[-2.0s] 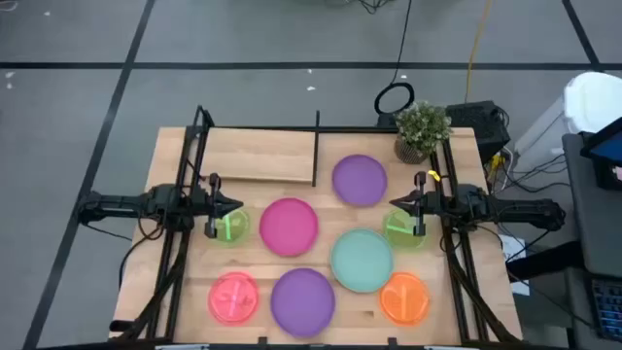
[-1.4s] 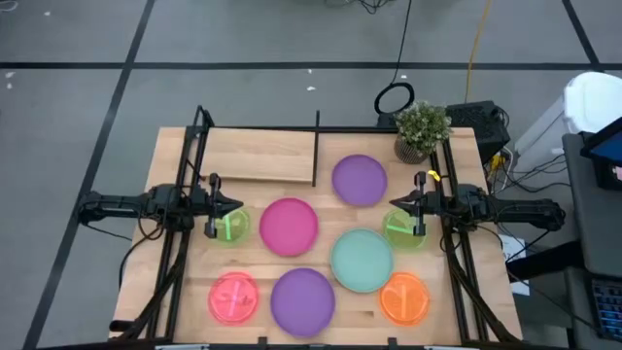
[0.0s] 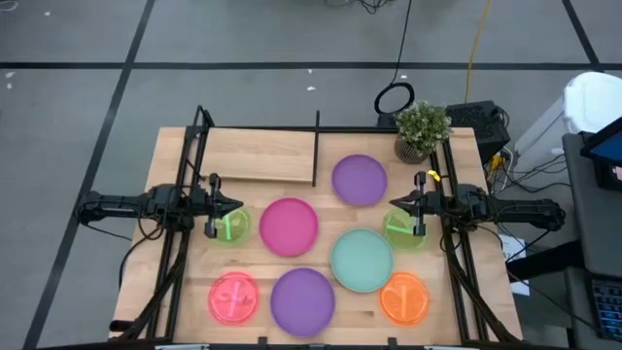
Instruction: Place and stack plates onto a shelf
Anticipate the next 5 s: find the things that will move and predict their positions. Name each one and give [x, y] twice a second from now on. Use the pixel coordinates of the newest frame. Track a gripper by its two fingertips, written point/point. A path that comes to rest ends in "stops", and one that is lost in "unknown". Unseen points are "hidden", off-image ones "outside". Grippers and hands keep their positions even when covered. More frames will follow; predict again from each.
robot's right gripper: [389, 204]/[389, 204] [389, 204]/[389, 204] [389, 204]/[389, 204] [389, 204]/[389, 204] [389, 204]/[389, 204] [391, 203]/[391, 203] [390, 189]/[390, 189] [378, 176]/[378, 176] [369, 188]/[369, 188] [374, 209]/[374, 209] [366, 226]/[366, 226]

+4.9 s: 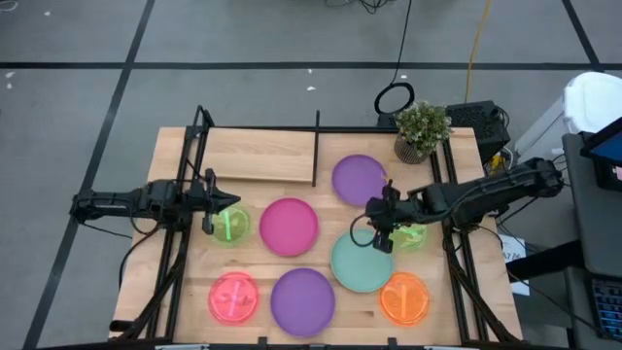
teal plate: [362, 261] [362, 261] [362, 261] [362, 261] [362, 261] [362, 261] [360, 258] [355, 252] [351, 246] [338, 247] [329, 254]
robot's left gripper: [241, 199]/[241, 200] [247, 195]/[247, 196] [259, 211]/[259, 212] [266, 239]/[266, 240] [273, 252]/[273, 252] [279, 252]/[279, 253] [280, 252]/[280, 253] [280, 252]/[280, 253] [283, 251]/[283, 252] [293, 238]/[292, 243] [301, 247]/[294, 269]
robot's right gripper: [367, 223]/[367, 223] [364, 229]/[364, 229] [364, 230]/[364, 230] [363, 231]/[363, 231] [377, 265]/[377, 264] [396, 276]/[391, 269] [396, 266]/[390, 261] [392, 261]/[390, 260] [376, 261]/[376, 261] [363, 265]/[363, 265] [357, 272]/[357, 272]

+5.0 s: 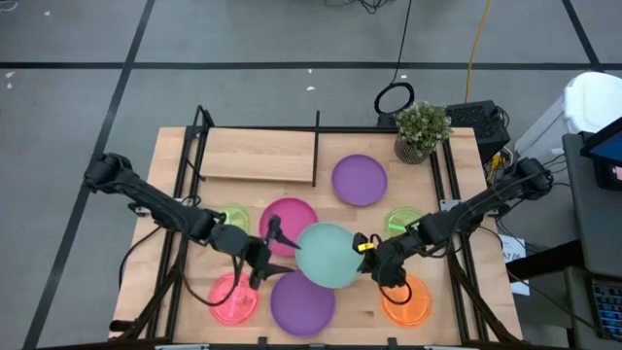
teal plate: [328, 255] [325, 262] [322, 267] [318, 265] [315, 257] [316, 250] [314, 235] [301, 203] [278, 172] [257, 155] [246, 151]
robot's left gripper: [301, 248]/[294, 270] [301, 266]/[293, 280] [293, 268]/[286, 277] [292, 272]/[290, 274] [290, 272]/[290, 272] [293, 268]/[292, 269] [293, 259]/[293, 260] [283, 229]/[283, 229] [266, 198]/[266, 199] [252, 179]/[252, 179] [239, 172]/[239, 172]
robot's right gripper: [357, 273]/[357, 273] [354, 278]/[354, 278] [352, 280]/[352, 280] [349, 281]/[349, 281] [338, 274]/[334, 269] [334, 267]/[328, 252] [345, 271]/[336, 248] [357, 248]/[355, 225] stops

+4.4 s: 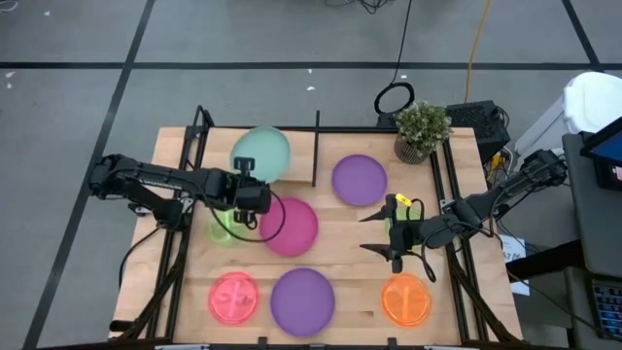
teal plate: [260, 156] [249, 152] [237, 148] [225, 145] [225, 144] [227, 146] stops
robot's left gripper: [256, 184]/[256, 185] [244, 171]/[244, 172] [235, 170]/[236, 171] [233, 169]/[234, 169] [232, 168]/[233, 169] [236, 167]/[237, 169] [237, 169]/[238, 171] [235, 164]/[240, 172] [247, 167]/[253, 179] [267, 188]/[271, 202] [271, 217]/[274, 232]
robot's right gripper: [360, 245]/[358, 222] [360, 245]/[358, 222] [360, 245]/[358, 222] [360, 245]/[358, 222] [360, 245]/[358, 222] [360, 245]/[358, 222] [360, 245]/[358, 222] [360, 245]/[358, 222] [362, 245]/[360, 223] [372, 244]/[372, 223] [387, 261]/[389, 242]

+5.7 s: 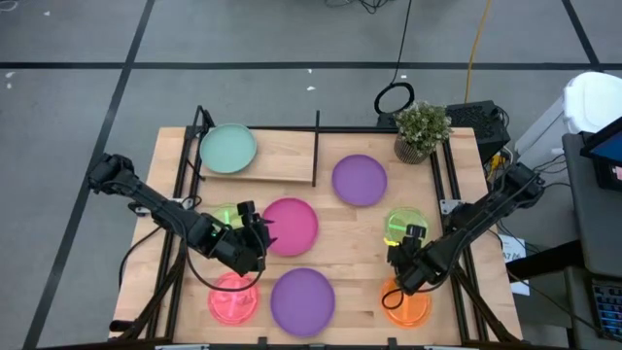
translucent green plate: [406, 228] [406, 228] [406, 228] [404, 230] [388, 230] [358, 210] [325, 197] [298, 181] [281, 166] [278, 159] [282, 160]
robot's left gripper: [274, 222]/[277, 238] [274, 222]/[277, 238] [274, 222]/[277, 238] [273, 224]/[276, 240] [273, 224]/[276, 240] [272, 227]/[275, 243] [267, 230]/[270, 245] [265, 236]/[268, 252] stops
robot's right gripper: [400, 258]/[402, 247] [403, 253]/[404, 246] [404, 250]/[404, 248] [403, 250]/[403, 250] [385, 245]/[385, 245] [359, 232]/[359, 232] [331, 222]/[331, 222] [307, 205]/[307, 205] [285, 191]/[285, 191] [282, 182]/[282, 182] [286, 178]/[286, 178]

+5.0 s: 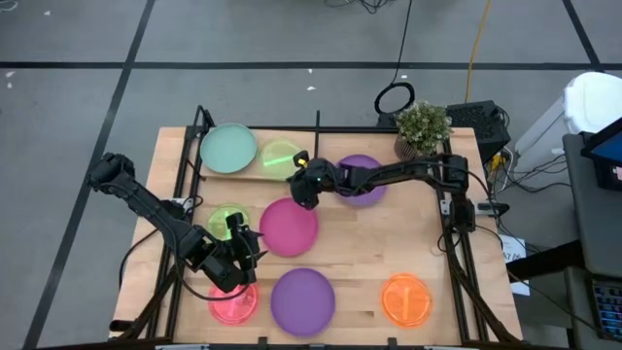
translucent green plate: [282, 160] [286, 153] [283, 153] [286, 152] [291, 151] stops
robot's left gripper: [264, 235]/[267, 251] [264, 235]/[267, 251] [264, 235]/[268, 250] [265, 234]/[268, 249] [264, 234]/[268, 249] [264, 234]/[268, 249] [264, 234]/[267, 250] [262, 240]/[265, 256] [276, 246]/[276, 261] [279, 251]/[277, 265] [276, 243]/[274, 257]
robot's right gripper: [286, 178]/[286, 178] [289, 168]/[289, 168] [283, 174]/[283, 174] [285, 172]/[285, 172] [287, 169]/[287, 169] [288, 169]/[288, 165] [286, 181]/[286, 172] [332, 208]/[332, 199] [357, 212]/[357, 203] stops

